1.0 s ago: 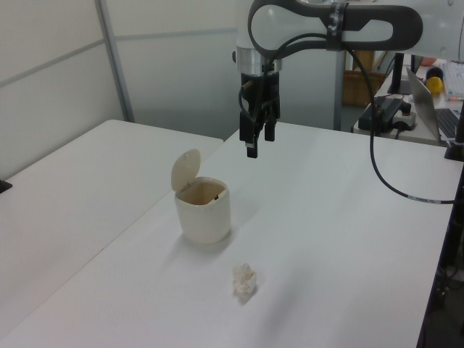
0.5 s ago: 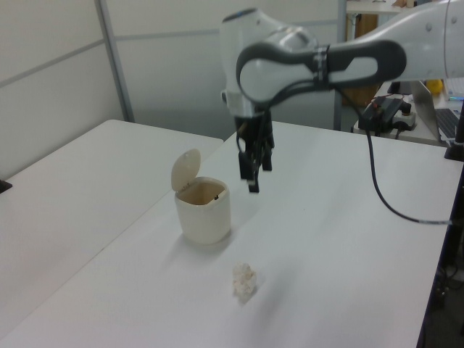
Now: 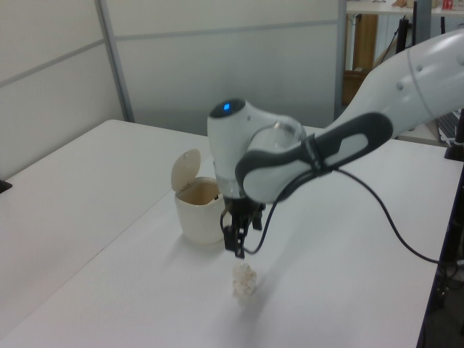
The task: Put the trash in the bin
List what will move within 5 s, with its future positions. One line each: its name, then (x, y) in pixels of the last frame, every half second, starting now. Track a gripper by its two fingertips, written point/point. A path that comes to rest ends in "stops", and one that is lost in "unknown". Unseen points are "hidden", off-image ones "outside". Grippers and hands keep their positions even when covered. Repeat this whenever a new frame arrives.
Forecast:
crumpled white paper: (244, 281) (244, 281) (241, 276) (228, 239) (219, 187) (220, 183) (218, 181) hidden hidden hidden hidden
gripper: (257, 230)/(241, 256) (252, 264)/(235, 290) (246, 280)/(236, 299) (231, 234)/(223, 242) (220, 193)/(214, 197) (223, 184)/(217, 187) (223, 178)/(210, 185) (227, 169)/(201, 181) (246, 152)/(222, 168) (269, 139)/(249, 158) (272, 136)/(252, 154)

